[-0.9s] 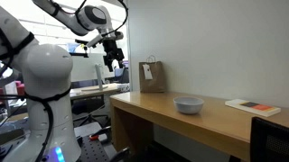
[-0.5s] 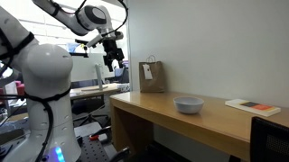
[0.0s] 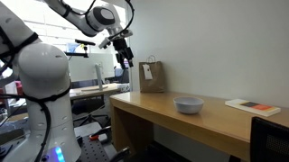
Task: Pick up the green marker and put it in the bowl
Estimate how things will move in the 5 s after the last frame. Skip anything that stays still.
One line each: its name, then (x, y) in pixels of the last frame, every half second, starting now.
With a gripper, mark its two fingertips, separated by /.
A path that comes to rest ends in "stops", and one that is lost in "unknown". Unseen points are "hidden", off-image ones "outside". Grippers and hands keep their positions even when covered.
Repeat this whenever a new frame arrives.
green marker: hidden hidden hidden hidden hidden hidden hidden (177, 86) (176, 86) (182, 90) (186, 101)
gripper: (132, 67)/(124, 69) (153, 72)/(149, 71) (167, 84)/(164, 81) (175, 95)/(173, 91) (178, 99)/(177, 96) (179, 103)/(178, 101) (178, 95)/(177, 94) (169, 86)/(169, 85) (166, 86)/(166, 85) (175, 90)/(175, 89) (179, 93)/(179, 92)

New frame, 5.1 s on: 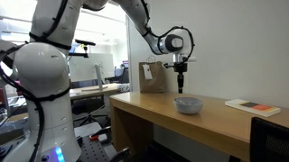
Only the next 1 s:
gripper: (181, 93)/(180, 91) (181, 87)/(180, 84) (177, 73)/(176, 72)

